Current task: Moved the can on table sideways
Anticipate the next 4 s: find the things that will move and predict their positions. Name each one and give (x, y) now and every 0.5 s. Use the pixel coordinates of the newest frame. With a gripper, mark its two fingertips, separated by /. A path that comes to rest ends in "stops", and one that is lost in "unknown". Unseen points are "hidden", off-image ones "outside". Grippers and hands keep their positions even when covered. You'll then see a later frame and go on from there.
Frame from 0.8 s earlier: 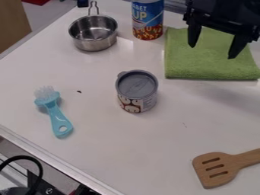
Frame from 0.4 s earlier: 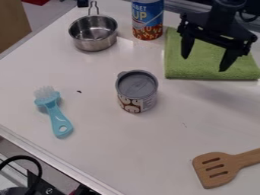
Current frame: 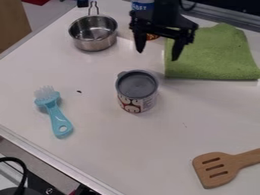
short mushroom can with gray lid: (137, 91) (137, 92) (136, 96) (137, 106) (142, 121) (147, 141) (154, 158) (153, 159) (153, 160)
black robot gripper: (140, 53)/(173, 61) (121, 63)/(154, 71) (114, 74)/(147, 78) (115, 90)/(150, 90) (120, 108)/(158, 105) (124, 126)/(165, 123) (130, 141)/(172, 139) (131, 113)/(170, 112) (131, 96)/(169, 95)

